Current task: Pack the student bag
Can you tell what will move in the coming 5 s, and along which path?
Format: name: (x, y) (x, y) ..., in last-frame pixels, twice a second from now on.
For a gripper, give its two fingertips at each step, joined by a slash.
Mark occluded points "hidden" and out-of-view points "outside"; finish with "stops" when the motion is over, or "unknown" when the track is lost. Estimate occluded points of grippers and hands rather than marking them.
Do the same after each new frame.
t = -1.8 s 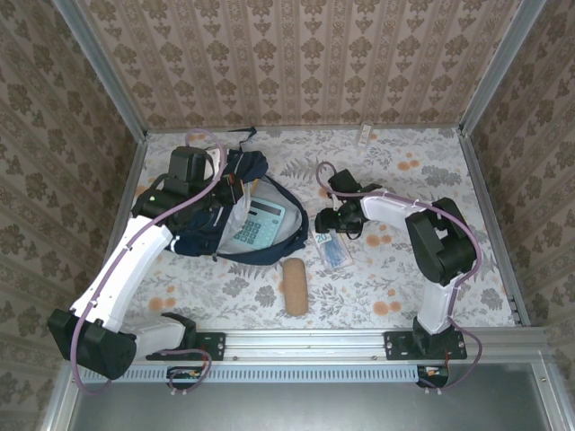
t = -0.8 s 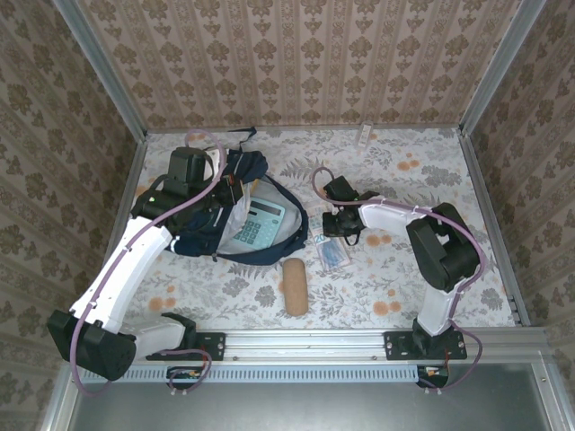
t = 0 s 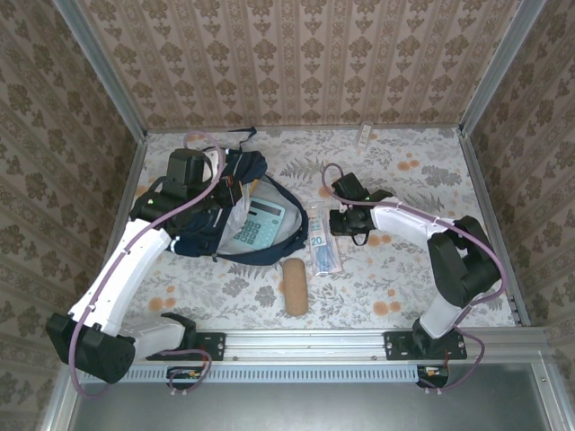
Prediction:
clear pack of pens: (323, 239) (323, 239) (323, 245) (323, 251) (323, 251) (323, 251) (324, 251) (327, 253) (329, 233) (315, 209) (290, 205)
robot's left gripper: (218, 137)/(218, 137) (217, 137)/(217, 137) (215, 137)/(215, 137) (215, 137)/(215, 137) (215, 137)/(215, 137) (215, 137)/(215, 137) (215, 137)/(215, 137) (215, 137)/(215, 137) (215, 137)/(215, 137) (212, 136)/(212, 136) (198, 133)/(198, 133)
robot's right gripper: (335, 228)/(339, 228) (312, 204)/(327, 203) (306, 199)/(319, 198) (316, 214)/(327, 213) (312, 213)/(327, 212) (316, 214)/(330, 211) (324, 213)/(326, 212) (336, 210)/(336, 210) (340, 188)/(340, 188) (317, 171)/(317, 170) (271, 168)/(272, 168)

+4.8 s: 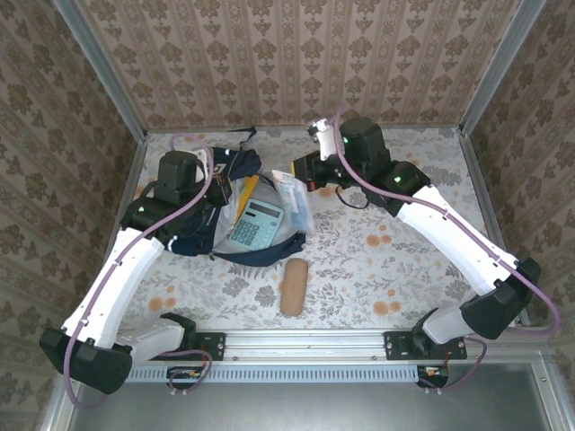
clear pack of pens: (295, 202) (283, 210) (271, 219) (260, 227) (260, 227) (251, 223) stops
brown glasses case: (294, 287) (294, 287) (294, 287) (294, 287) (294, 287) (294, 287) (294, 287) (294, 287) (294, 287) (294, 287) (302, 273)
robot's left gripper: (201, 134)/(201, 134) (199, 137)/(199, 137) (199, 140)/(199, 140) (200, 140)/(200, 140) (201, 141)/(201, 141) (204, 141)/(204, 141) (205, 142)/(205, 142) (204, 141)/(204, 141) (205, 141)/(205, 141) (208, 144)/(208, 144) (209, 144)/(209, 144)
robot's right gripper: (290, 164)/(290, 164) (256, 180)/(256, 180) (268, 179)/(268, 179) (270, 187)/(287, 191) (267, 226)/(278, 228) (254, 234)/(259, 235) (238, 224)/(251, 227) (266, 226)/(286, 228) (287, 271)/(314, 268) (279, 294)/(308, 287) (294, 275)/(313, 272)

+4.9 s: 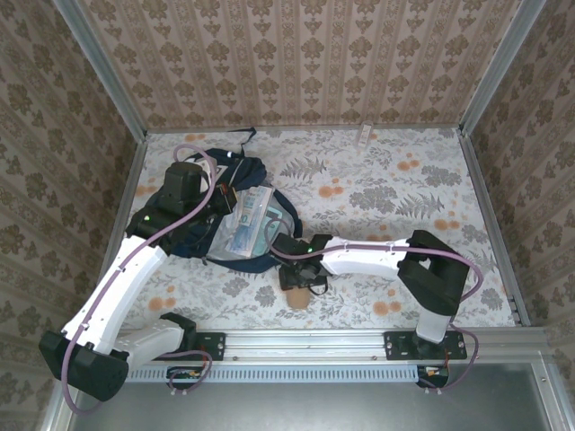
brown glasses case: (296, 280) (322, 246) (322, 246) (319, 240) (306, 227) (262, 241) (235, 249) (227, 248) (228, 244) stops
robot's right gripper: (287, 282)/(307, 279) (310, 249)/(334, 245) (315, 270)/(341, 266) (317, 263)/(334, 259) (307, 244)/(324, 238) (260, 252)/(274, 241) (237, 262)/(248, 249) (235, 261)/(250, 242) (245, 253)/(262, 237) (259, 254)/(274, 243) (258, 240)/(271, 233)

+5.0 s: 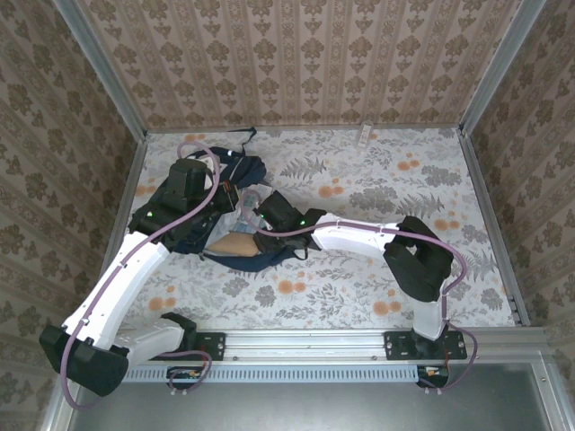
small white box: (365, 134) (365, 134) (365, 134) hidden hidden hidden (364, 134) (364, 134) (364, 134) (362, 137) (354, 151)
robot's right gripper: (258, 241)/(272, 233) (275, 255)/(289, 247) (297, 191)/(318, 188) (341, 143)/(361, 148) (355, 135)/(370, 142) (359, 144)/(370, 151) (363, 156)/(370, 160) (365, 154)/(376, 162) (368, 127)/(376, 137) (364, 129)/(370, 136) (356, 147)/(361, 151)

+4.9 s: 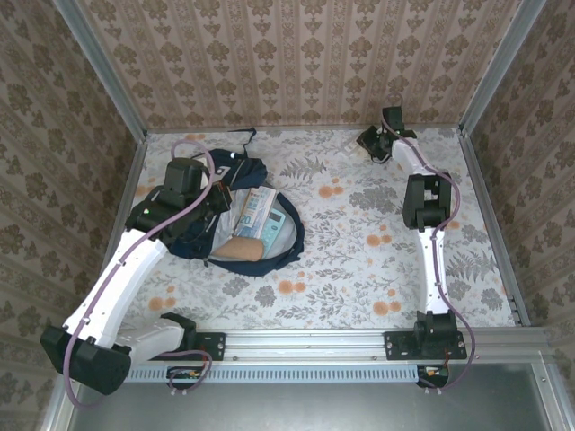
small white box: (357, 144) (343, 181) (334, 205) (328, 207) (323, 207) hidden hidden hidden (251, 230) stops
robot's left gripper: (202, 145)/(202, 145) (202, 149)/(202, 149) (206, 148)/(206, 148) (200, 151)/(200, 151) (200, 153)/(200, 153) (200, 154)/(200, 154) (196, 154)/(196, 154) (191, 154)/(191, 154) stops
robot's right gripper: (359, 141)/(364, 146) (344, 175)/(350, 180) (335, 202)/(351, 210) (316, 202)/(333, 206) (312, 210)/(333, 212) (316, 216)/(330, 216) (313, 214)/(326, 213) (273, 234)/(285, 229) (248, 240)/(258, 232) (259, 241)/(275, 228) (288, 230)/(300, 226)

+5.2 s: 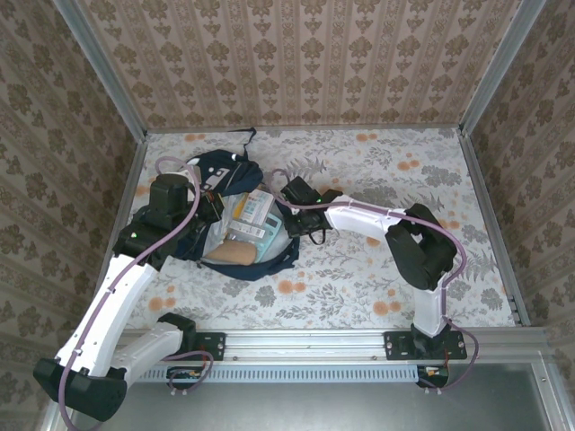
navy backpack: (224, 217) (237, 217) (251, 217) stops
robot's left gripper: (190, 152)/(190, 152) (188, 149)/(188, 149) (216, 149)/(230, 150) (182, 176)/(199, 173) (183, 211)/(198, 206) (180, 222)/(194, 217) (182, 227)/(195, 222) (191, 237)/(204, 231) (191, 230)/(201, 225) (193, 220)/(193, 220) (205, 203)/(205, 203)
robot's right gripper: (291, 227)/(293, 227) (309, 206)/(309, 206) (324, 209)/(327, 210) (328, 207)/(341, 208) (308, 237)/(315, 235) (255, 274)/(263, 270) (241, 296)/(249, 291) (244, 292)/(253, 288) (243, 289)/(252, 284) (256, 274)/(263, 272) (276, 251)/(285, 250)

